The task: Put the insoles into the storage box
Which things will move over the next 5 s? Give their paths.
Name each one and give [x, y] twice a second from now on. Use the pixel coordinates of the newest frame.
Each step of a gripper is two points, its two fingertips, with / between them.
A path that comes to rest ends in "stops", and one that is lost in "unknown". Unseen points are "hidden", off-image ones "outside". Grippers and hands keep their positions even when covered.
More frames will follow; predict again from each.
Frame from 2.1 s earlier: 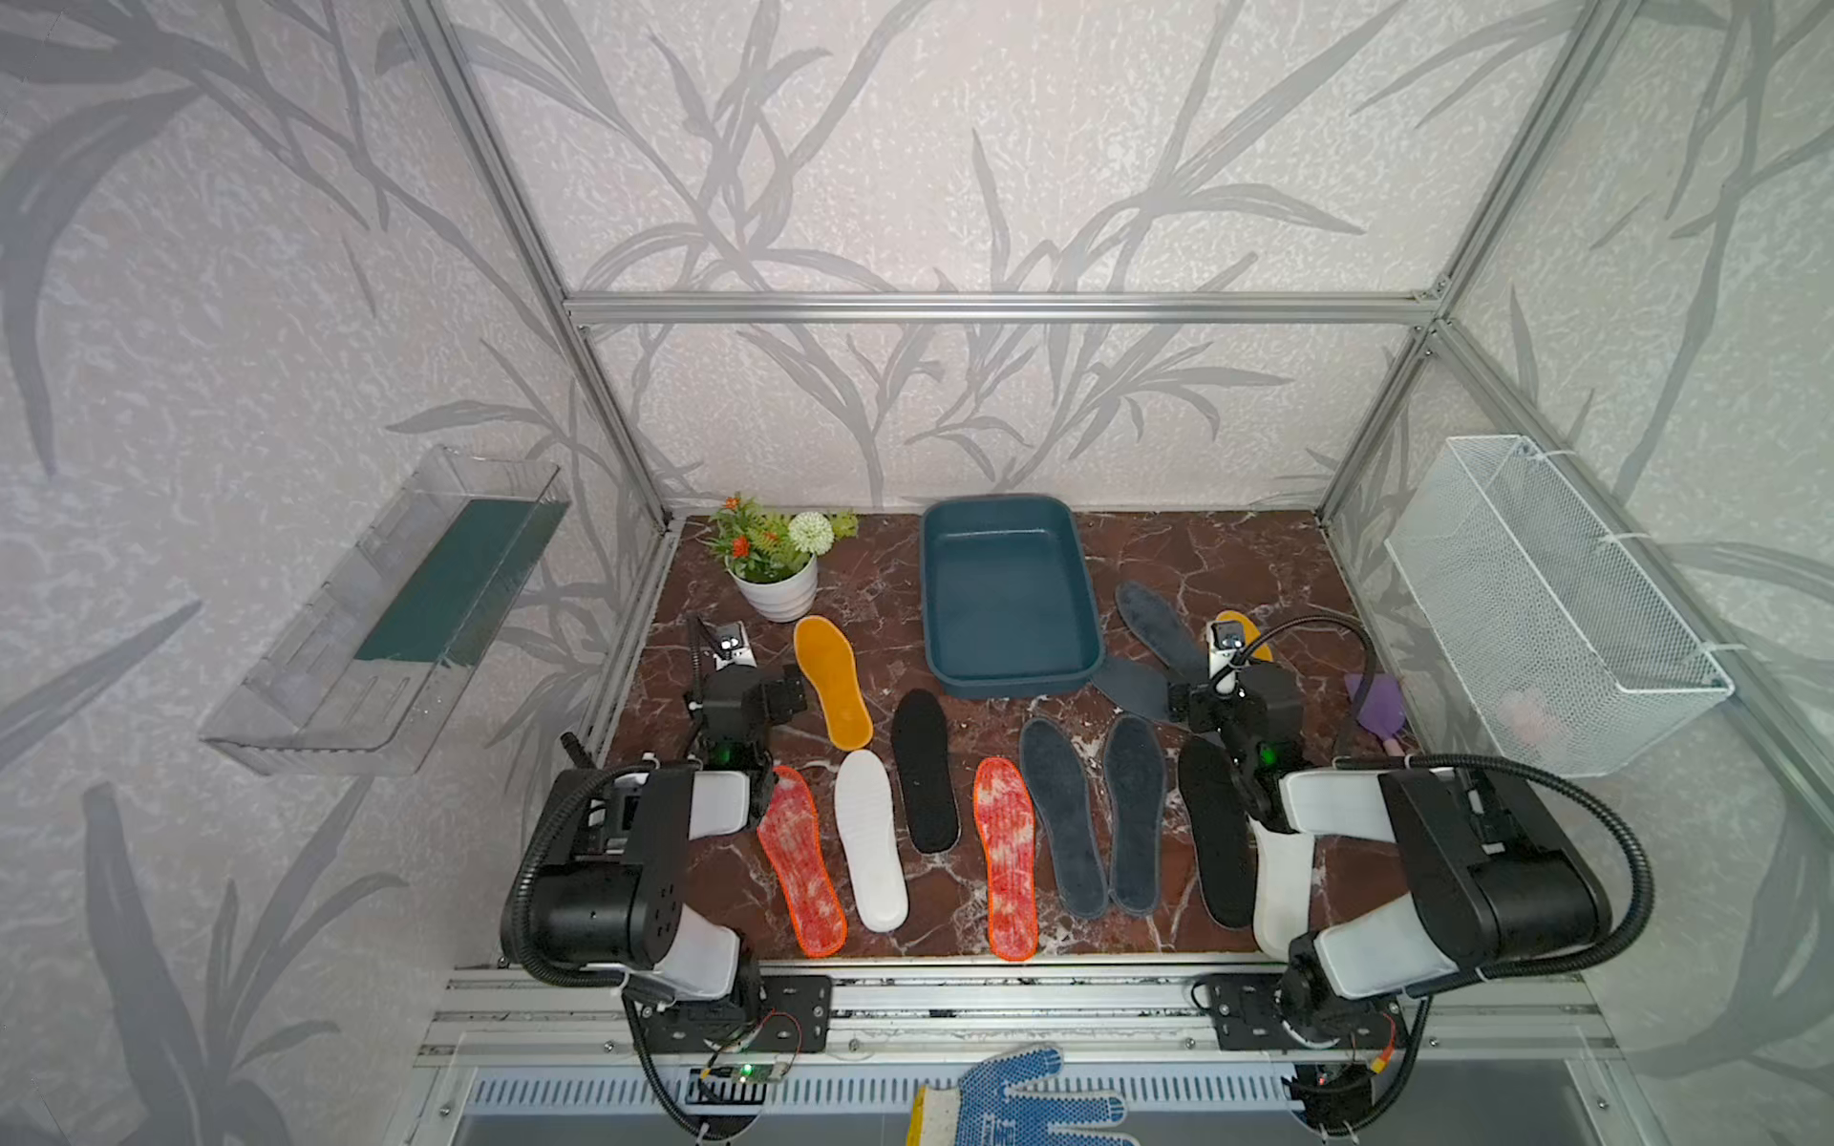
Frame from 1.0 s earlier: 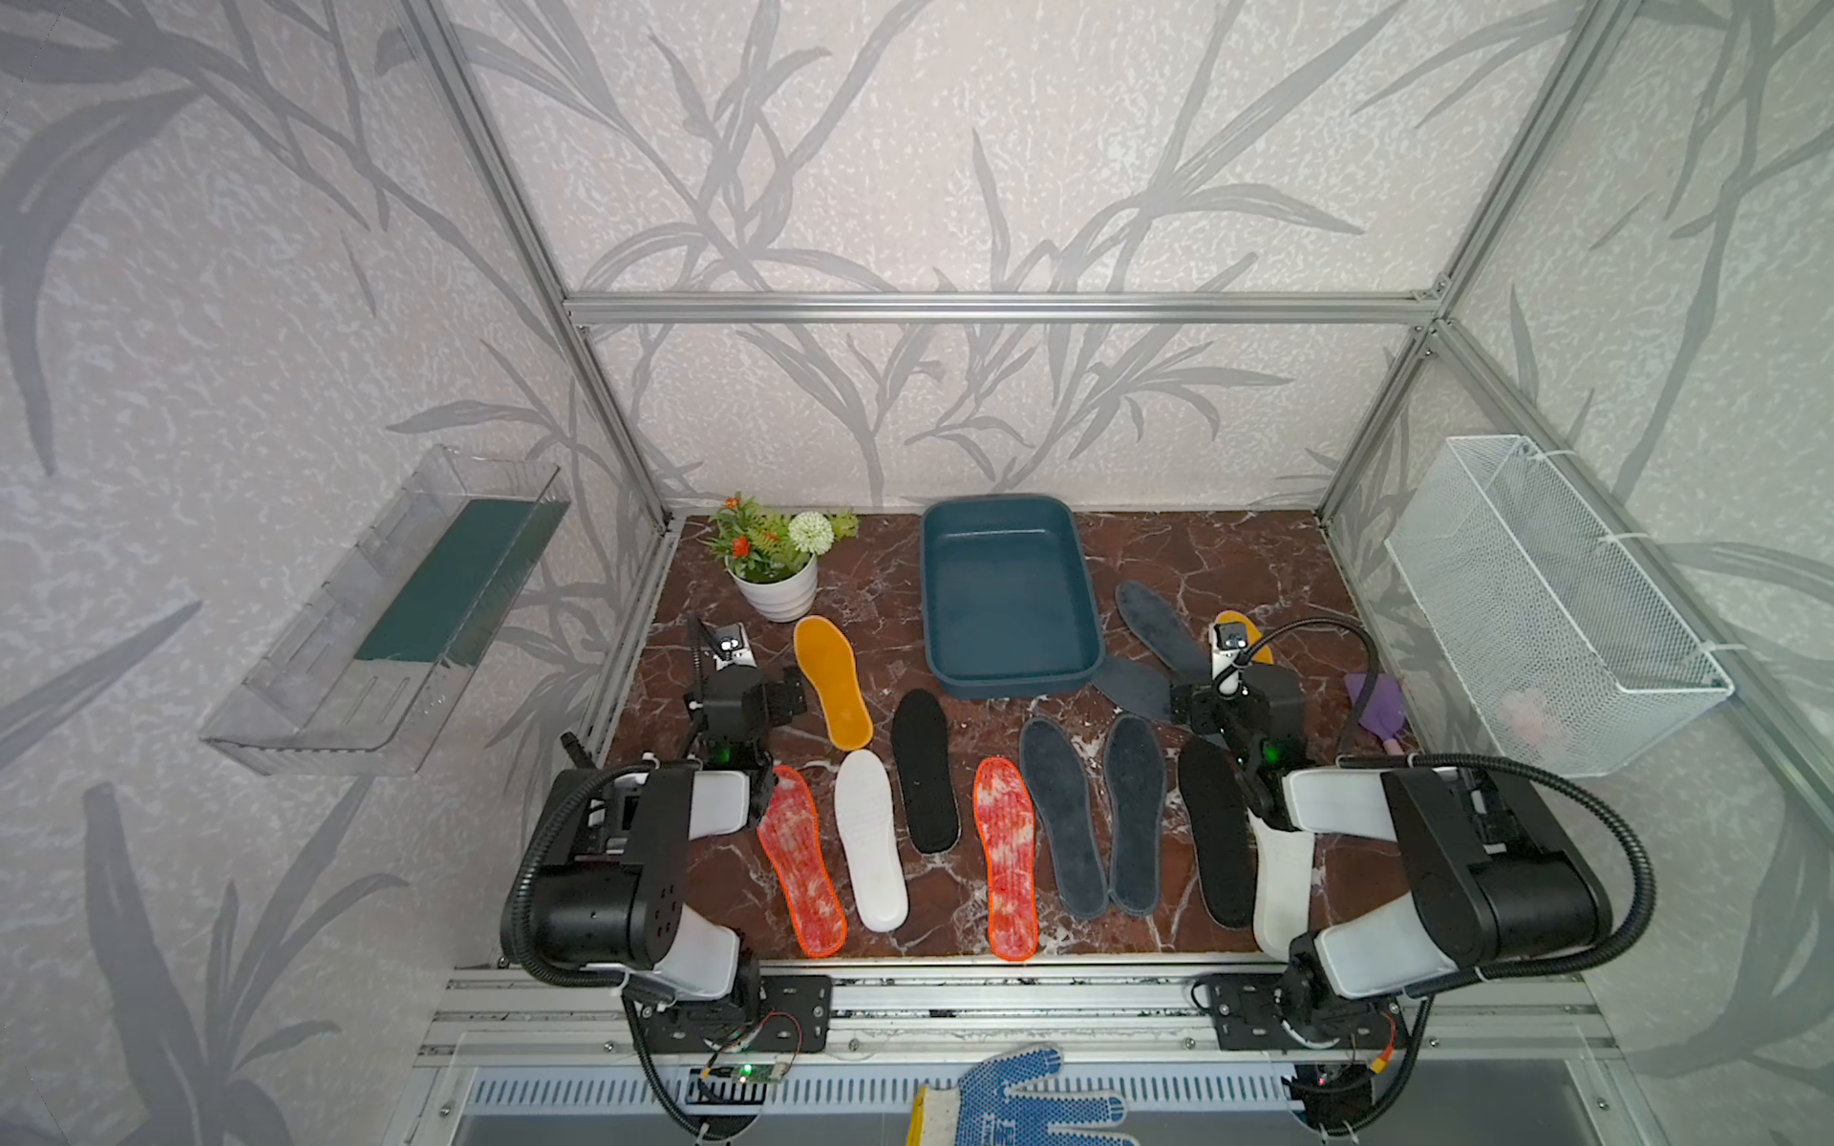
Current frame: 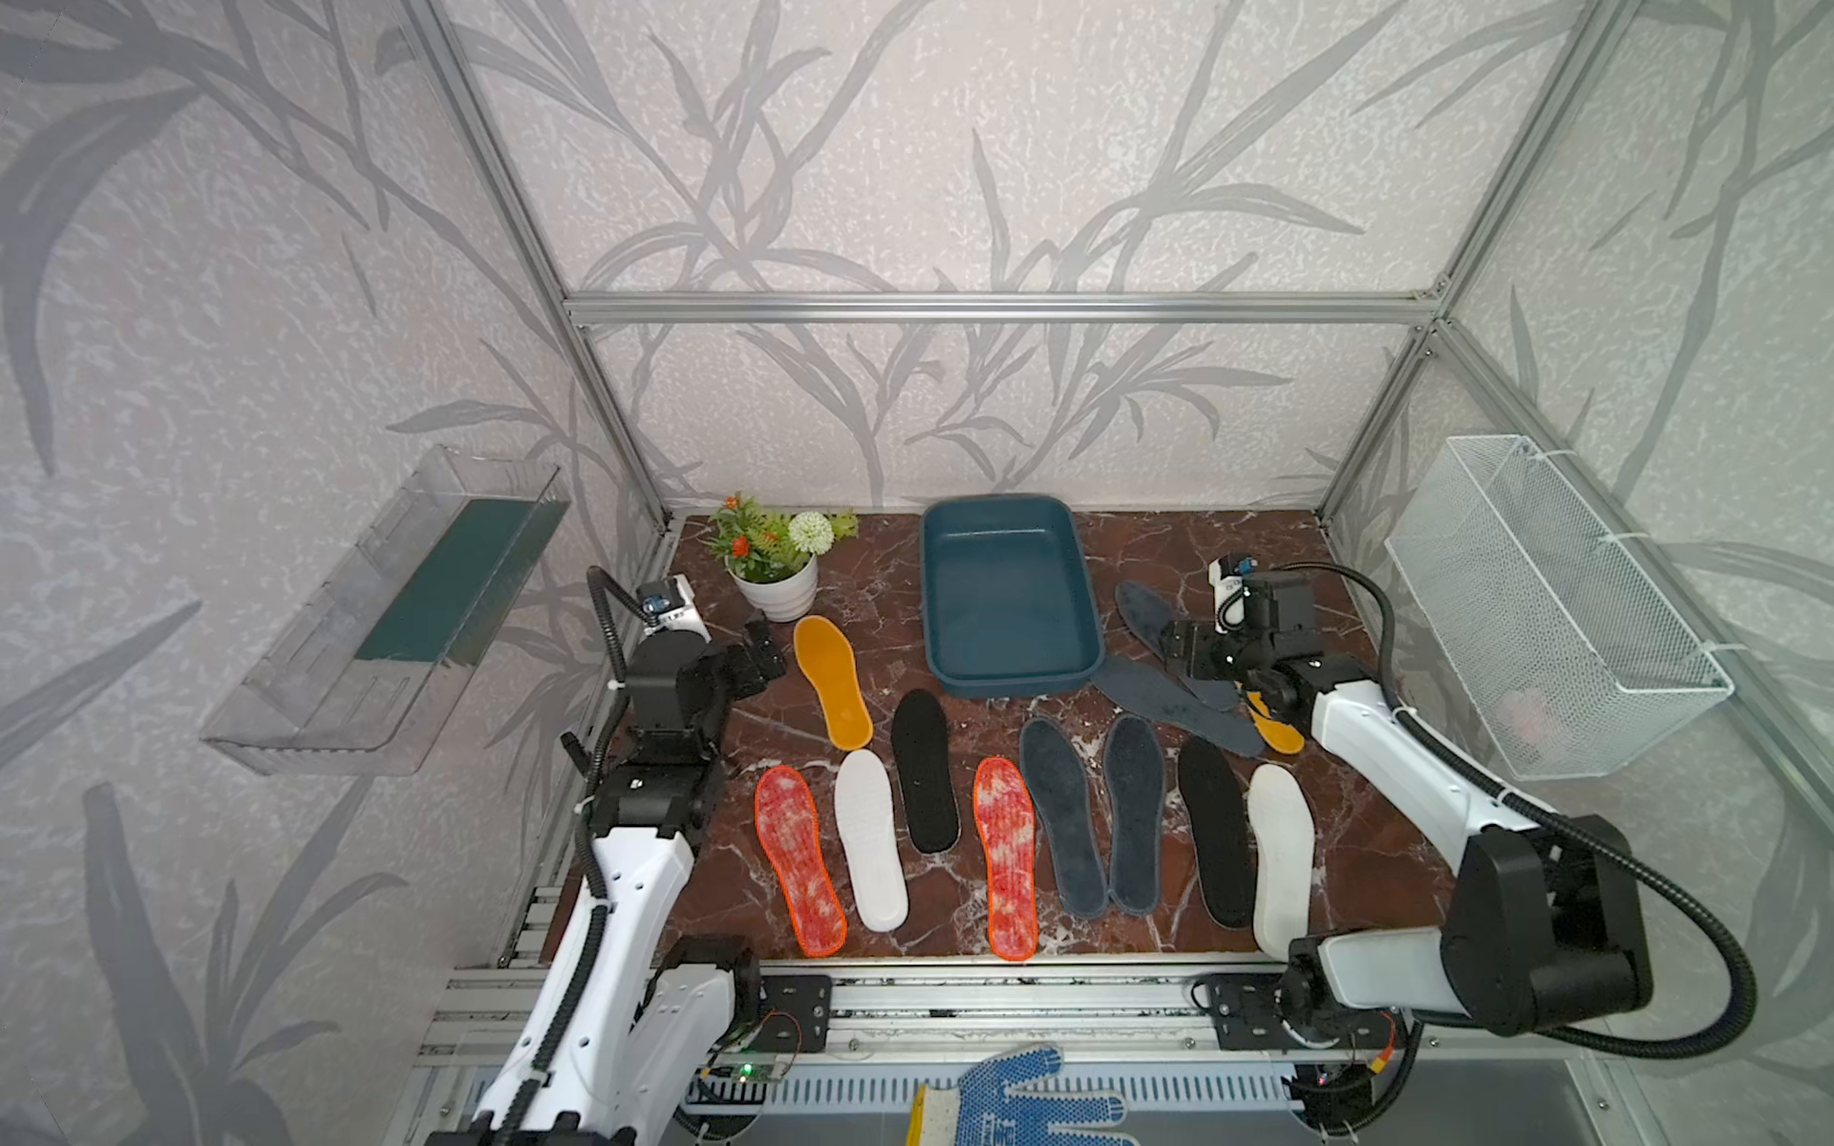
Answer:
robot's left gripper: [684, 640]/[762, 615] [712, 633]/[789, 618] [718, 636]/[795, 622] [722, 640]/[797, 627] [728, 643]/[802, 630] [730, 639]/[804, 627] [731, 638]/[805, 626] [735, 637]/[808, 626] [747, 639]/[817, 627] [758, 639]/[825, 626] [761, 657]/[827, 642]
robot's right gripper: [1163, 636]/[1225, 640] [1172, 642]/[1216, 643] [1170, 642]/[1205, 642] [1170, 642]/[1193, 642] [1174, 638]/[1177, 638] [1166, 633]/[1195, 633] [1162, 641]/[1177, 642] [1171, 630]/[1174, 630] [1178, 623]/[1181, 623] stops

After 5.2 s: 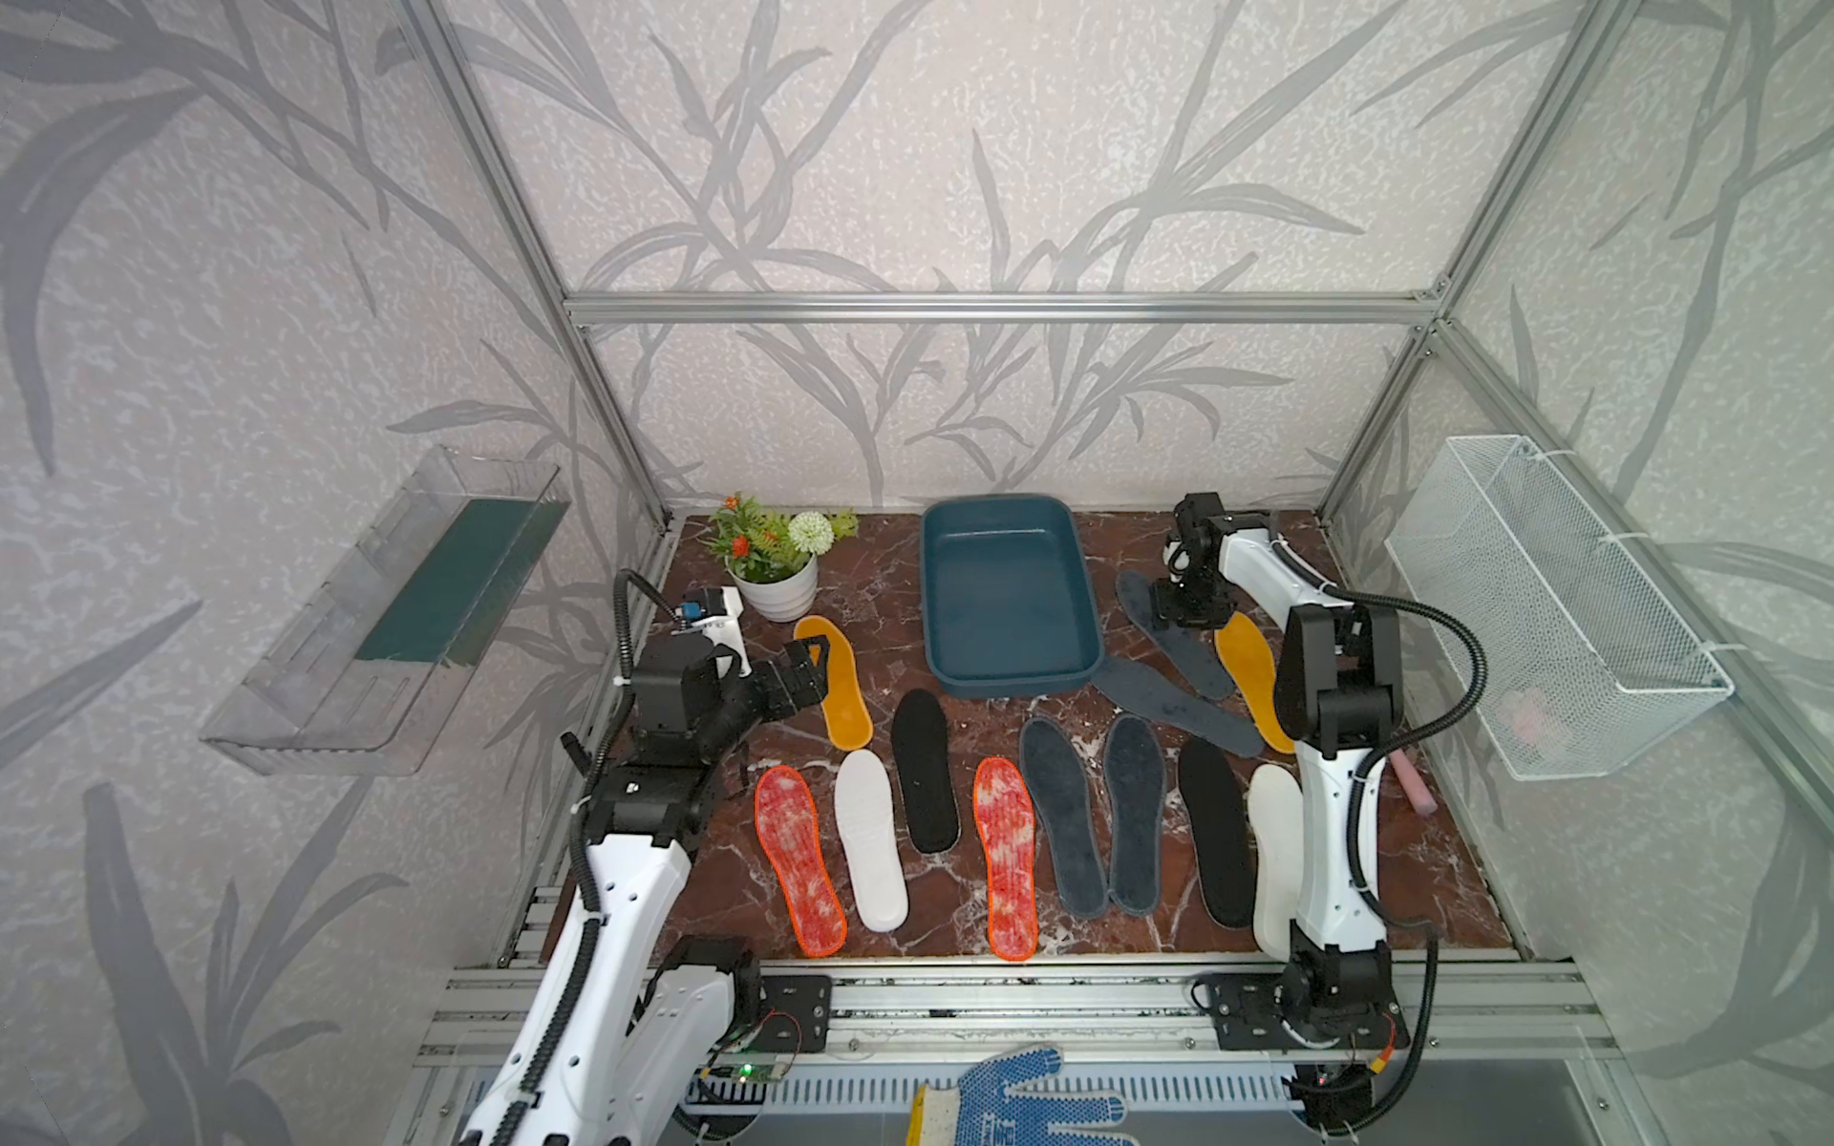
robot's left gripper: [761, 658]/[827, 642] [761, 658]/[826, 641] [788, 658]/[849, 643] [865, 650]/[922, 642] [888, 638]/[945, 632] stops
robot's right gripper: [1154, 627]/[1190, 627] [1162, 630]/[1165, 630] [1174, 595]/[1177, 596] [1188, 584]/[1191, 584] [1183, 645]/[1216, 647] [1162, 670]/[1199, 667] [1171, 610]/[1215, 613] [1163, 609]/[1209, 612] [1158, 601]/[1218, 603] [1166, 604]/[1194, 605] [1174, 600]/[1177, 601]

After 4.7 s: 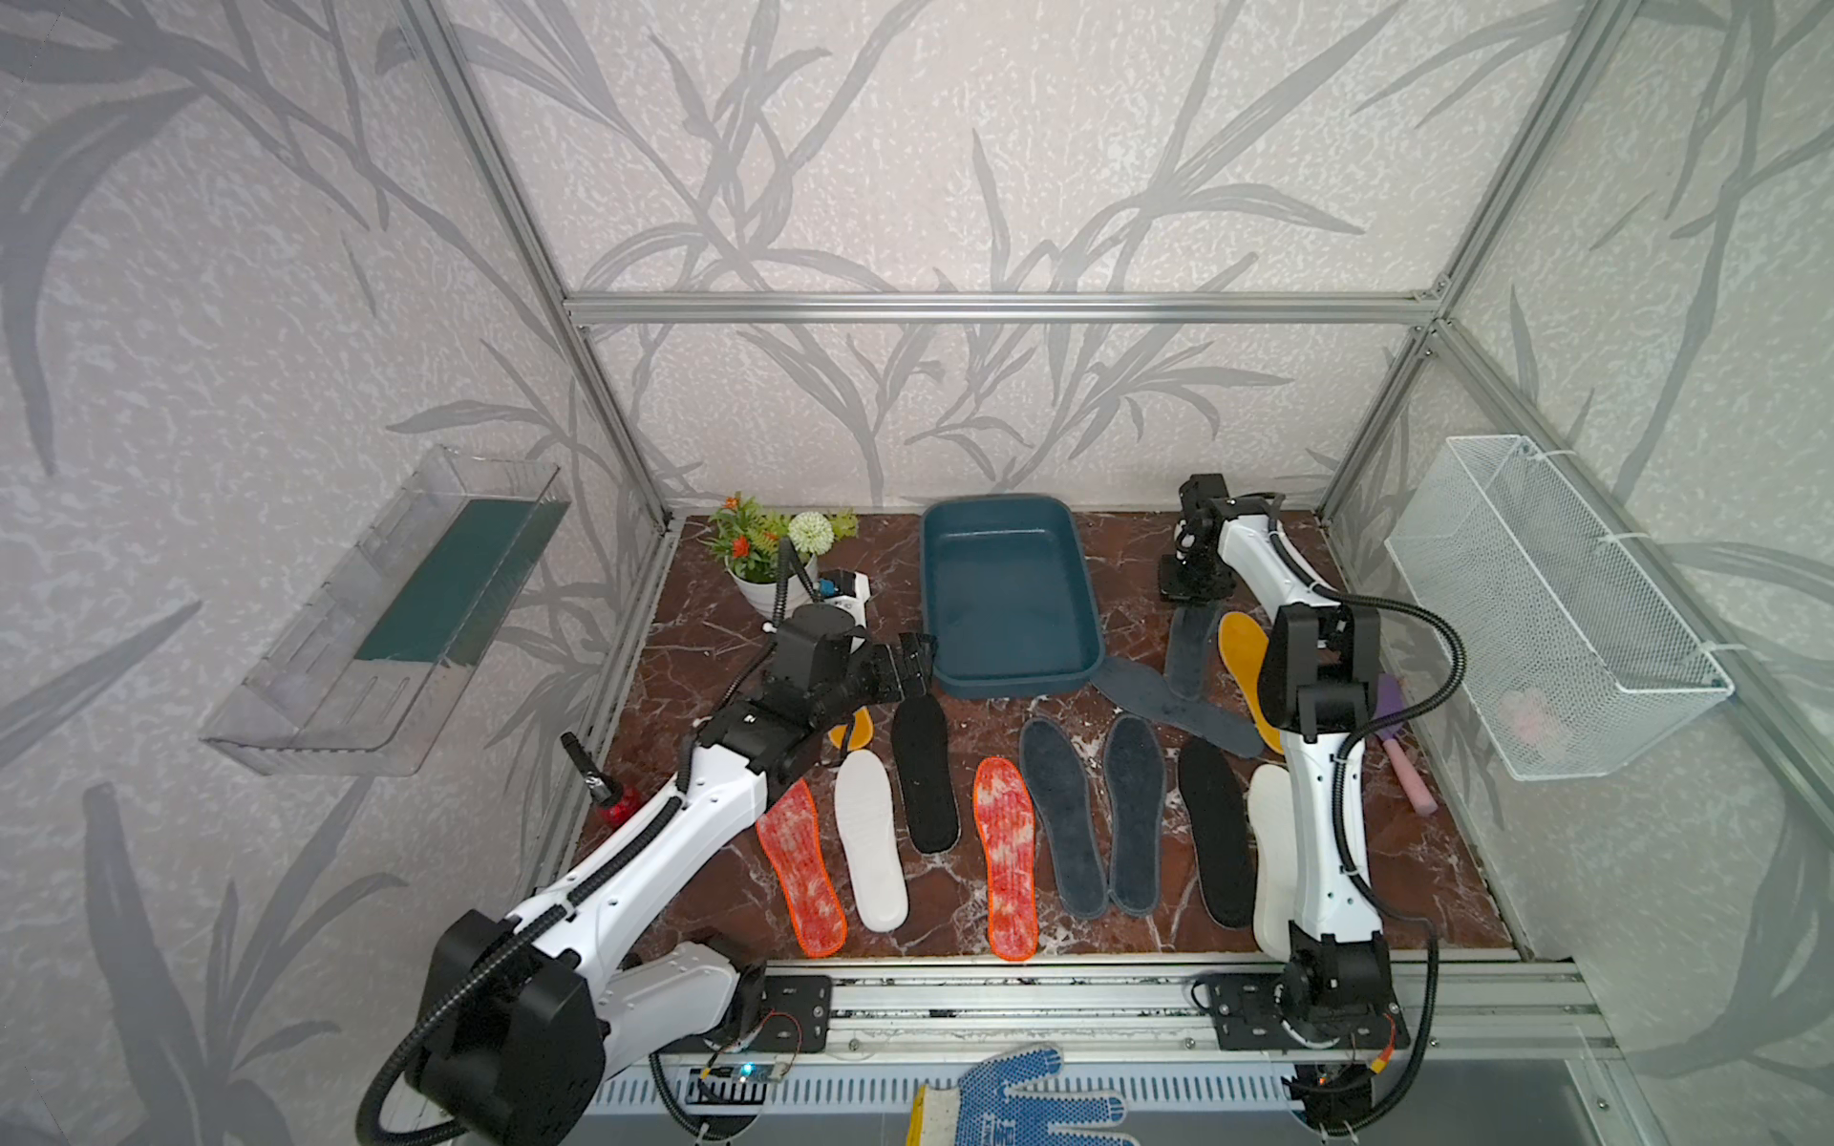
dark gray insole: [1189, 633] [1177, 623] [1138, 616] [1122, 651] [1104, 651] [1086, 647] [1026, 619] [1009, 619] [1001, 626] [998, 625] [1005, 611]
robot's left gripper: [875, 650]/[935, 642] [907, 630]/[964, 625] [1013, 635]/[1073, 641] [1063, 640]/[1119, 644] [1084, 663]/[1121, 665] [1094, 660]/[1095, 660] [1033, 643]/[1034, 643] [1015, 651]/[1016, 651] stops
robot's right gripper: [1176, 603]/[1179, 603] [1166, 577]/[1170, 577] [1120, 555]/[1123, 554] [1114, 589]/[1118, 588] [1091, 593]/[1095, 592] [1067, 581]/[1113, 579] [1117, 600]/[1155, 608] [1039, 622]/[1056, 624] [1014, 610]/[1025, 614] [1018, 611]/[1027, 618] [1014, 598]/[1015, 599]

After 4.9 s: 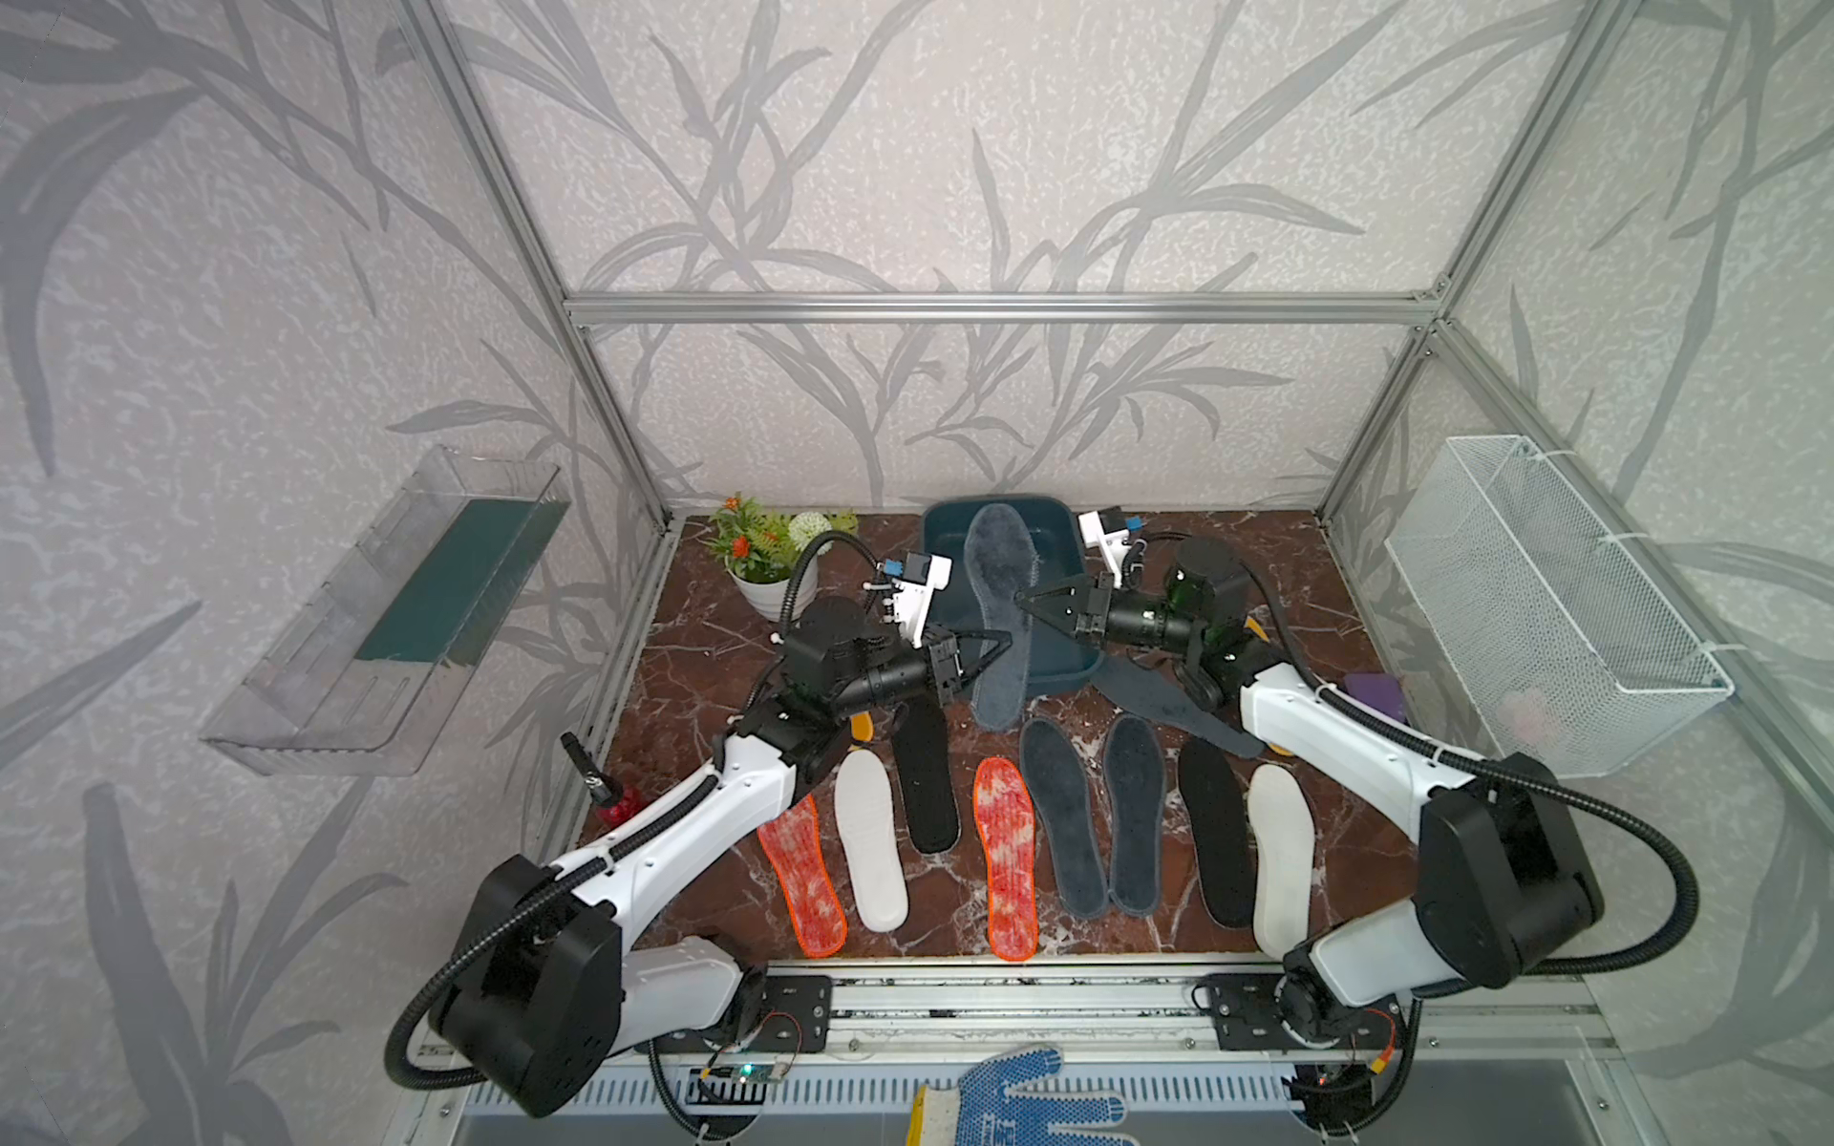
dark gray insole: [1000, 613] [1026, 605] [1006, 576] [981, 587] [965, 597] [963, 606] stops
robot's left gripper: [1010, 641]/[1011, 641] [962, 637]/[1007, 643] [816, 634]/[892, 627] [740, 669]/[825, 653] [724, 681]/[810, 664] [725, 682]/[811, 665] [734, 682]/[819, 667] [746, 664]/[831, 653] [777, 669]/[856, 657] stops
robot's right gripper: [1015, 599]/[1015, 600] [1039, 587]/[1040, 588] [1011, 557]/[1013, 558] [974, 572]/[976, 573] [963, 569]/[965, 569] [961, 587]/[970, 589] [950, 591]/[1005, 593] [986, 547]/[1049, 543] [1094, 737]/[1137, 733] [1076, 795]/[1107, 790] [1066, 803]/[1097, 798]

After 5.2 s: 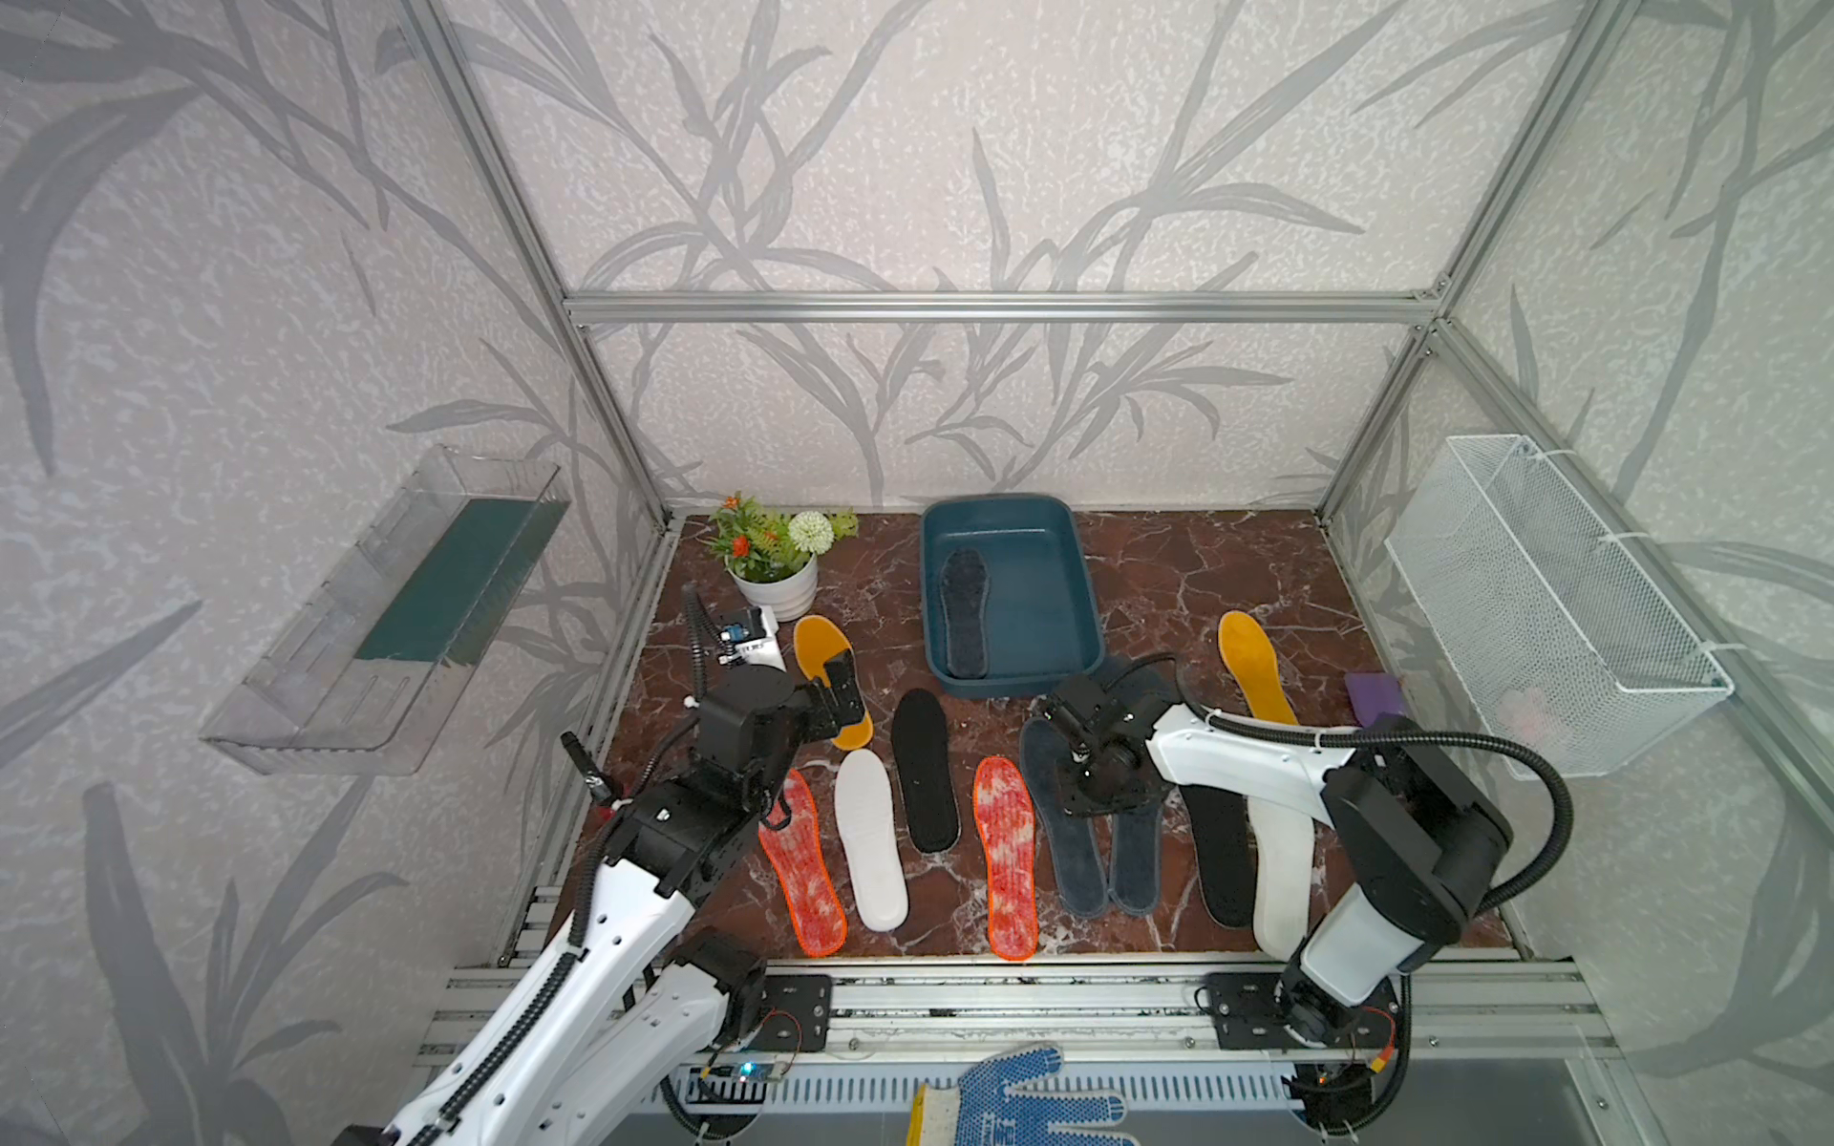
dark gray insole: [1063, 814] [1055, 811] [1075, 782] [1092, 751] [1035, 702] [1005, 699] [994, 689] [995, 681] [997, 679] [1044, 624] [1014, 582]
robot's left gripper: [769, 672]/[847, 655] [769, 672]/[847, 655] [787, 670]/[862, 653] [861, 676]/[915, 670] [932, 674]/[967, 675] [974, 661]/[994, 663] [993, 652]/[993, 652] [1006, 643]/[1007, 643] [1003, 640]/[1005, 641] [894, 628]/[958, 630] [747, 698]/[825, 676]
robot's right gripper: [1065, 806]/[1095, 802] [1078, 797]/[1081, 797] [1100, 768]/[1103, 768] [1117, 738]/[1120, 738] [1062, 692]/[1065, 692] [1027, 692]/[1030, 692] [1051, 667]/[1073, 673] [1027, 677]/[1045, 680] [1001, 687]/[1003, 688] [1047, 631]/[1049, 631] [1016, 583]/[1019, 583]

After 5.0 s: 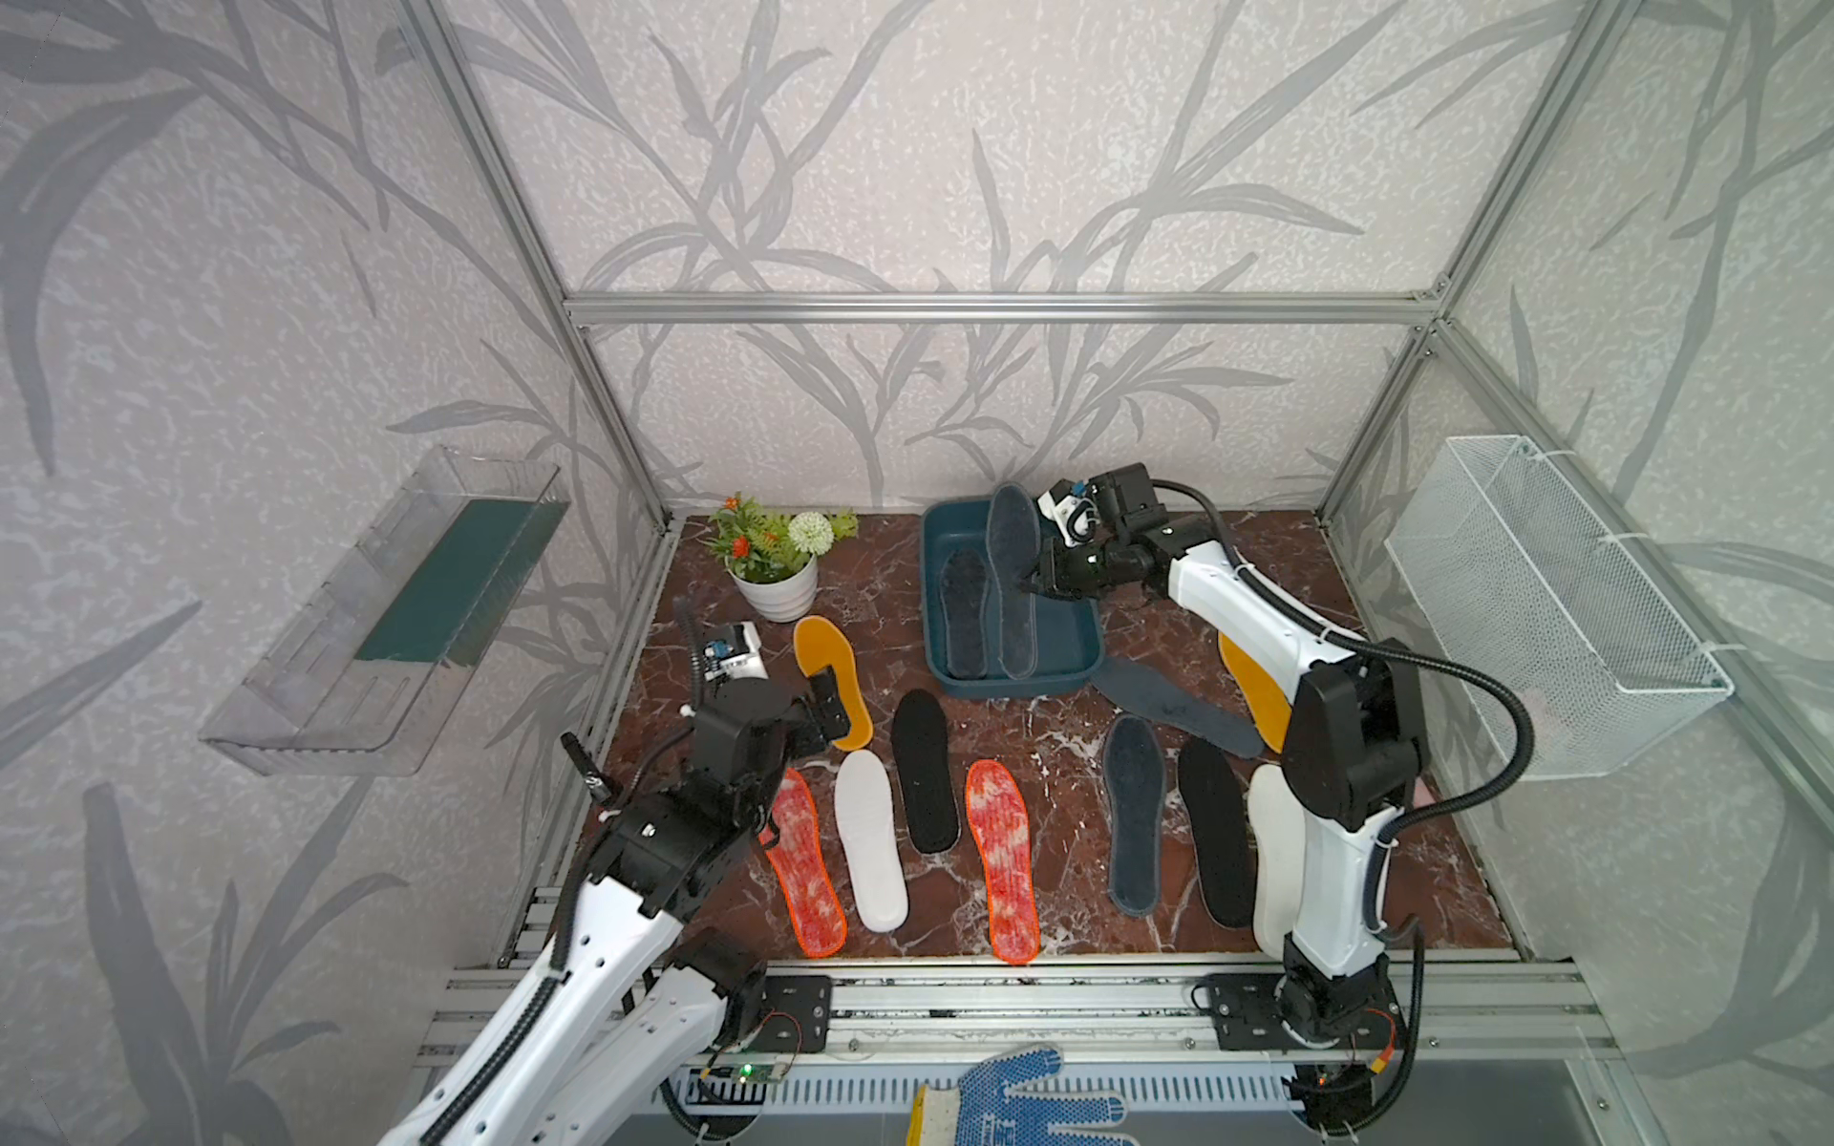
red patterned insole: [799, 857] [799, 857] [799, 857] [799, 857] [799, 857] [799, 857] [799, 857] [799, 857] [797, 861] [798, 830] [799, 781]
robot's left gripper: [753, 693]/[831, 671] [716, 731]/[795, 700] [709, 742]/[789, 710] [706, 745]/[786, 713] [687, 760]/[768, 721] [696, 795]/[768, 751] [730, 869]/[782, 828] [754, 883]/[788, 853] [766, 880]/[788, 861] [779, 862]/[780, 861] [776, 796]/[778, 795]
robot's right gripper: [1018, 582]/[1020, 582] [1010, 579]/[1012, 580] [1013, 590]/[1016, 590] [1015, 600]/[1027, 600] [992, 595]/[1040, 589] [1007, 523]/[1071, 506] [1059, 629]/[1123, 618] [1065, 624]/[1127, 616] [1066, 621]/[1128, 613] [1067, 620]/[1129, 614] [1059, 627]/[1116, 621]

